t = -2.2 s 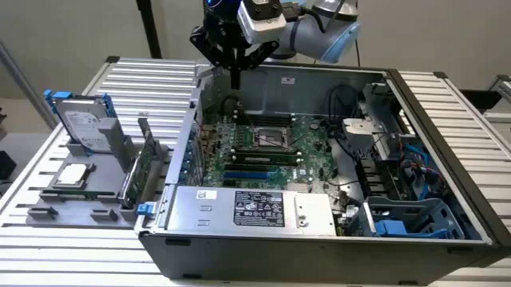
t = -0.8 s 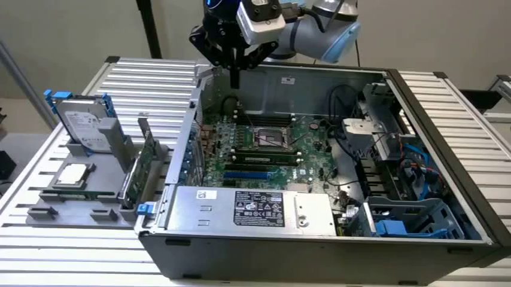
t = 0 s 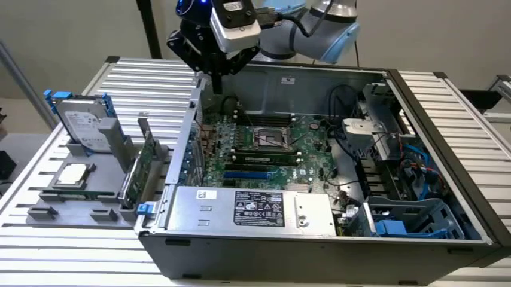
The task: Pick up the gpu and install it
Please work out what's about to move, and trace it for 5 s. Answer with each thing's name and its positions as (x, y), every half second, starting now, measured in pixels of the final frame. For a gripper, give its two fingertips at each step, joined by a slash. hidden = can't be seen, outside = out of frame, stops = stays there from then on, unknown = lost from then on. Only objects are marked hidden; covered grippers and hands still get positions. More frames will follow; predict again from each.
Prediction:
black two-finger gripper: (216, 93)/(220, 93) (201, 96)/(205, 96) (186, 98)/(191, 98) (171, 99)/(176, 99) (156, 101)/(162, 101) (142, 103)/(147, 103) (130, 107)/(135, 107) (120, 112)/(125, 112) (112, 118)/(117, 118) (109, 120)/(115, 120) (109, 120)/(114, 120)

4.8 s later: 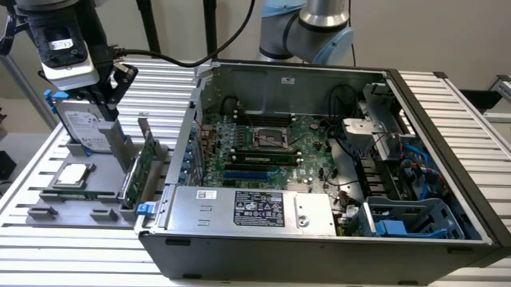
black two-finger gripper: (109, 120)/(114, 120) (109, 120)/(114, 120) (109, 120)/(114, 120) (103, 120)/(119, 121) (99, 120)/(123, 122) (100, 123)/(125, 125) (102, 127)/(126, 129) (104, 130)/(128, 133) (106, 134)/(130, 136) (109, 139)/(131, 140) (111, 143)/(133, 144)

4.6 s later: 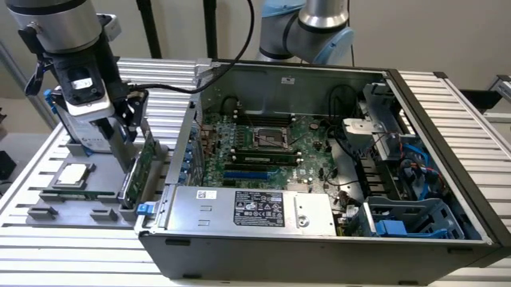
black two-finger gripper: (109, 140)/(132, 141) (111, 143)/(134, 145) (113, 147)/(136, 149) (116, 151)/(137, 152) (118, 154)/(139, 156) (120, 158)/(141, 159) (122, 161)/(143, 163) (124, 164)/(144, 166) (125, 166)/(145, 168) stops

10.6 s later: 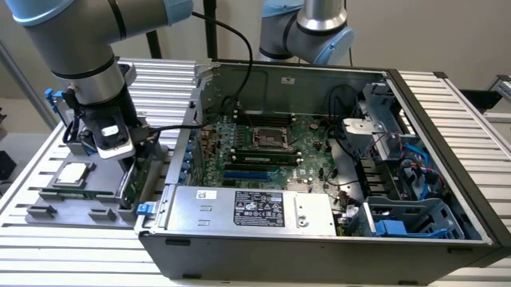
green graphics card: (137, 167) (135, 164) (133, 159) (129, 152) (127, 145) (124, 138) (123, 131) (127, 122) (134, 114) (144, 104) (157, 100)
black two-finger gripper: (129, 167)/(139, 169) (127, 164)/(137, 166) (125, 160)/(135, 162) (121, 152)/(132, 154) (118, 144)/(129, 145) (115, 135)/(127, 136) (114, 125)/(126, 127) (118, 115)/(130, 117) (124, 104)/(138, 106) (135, 92)/(149, 93) (149, 86)/(163, 88)

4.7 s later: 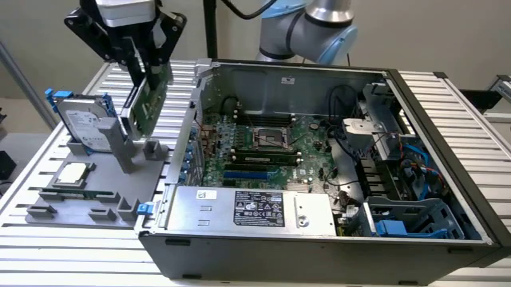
green graphics card: (148, 100) (163, 99) (178, 98) (194, 99) (210, 102) (227, 106) (244, 109) (260, 112) (266, 115) (272, 117) (278, 119)
black two-finger gripper: (139, 87)/(153, 88) (156, 86)/(170, 87) (172, 84)/(186, 86) (189, 85)/(203, 87) (205, 90)/(219, 91) (222, 94)/(236, 95) (238, 98)/(252, 99) (255, 102)/(268, 103) (260, 104)/(274, 105) (266, 107)/(279, 108) (271, 109)/(285, 110)

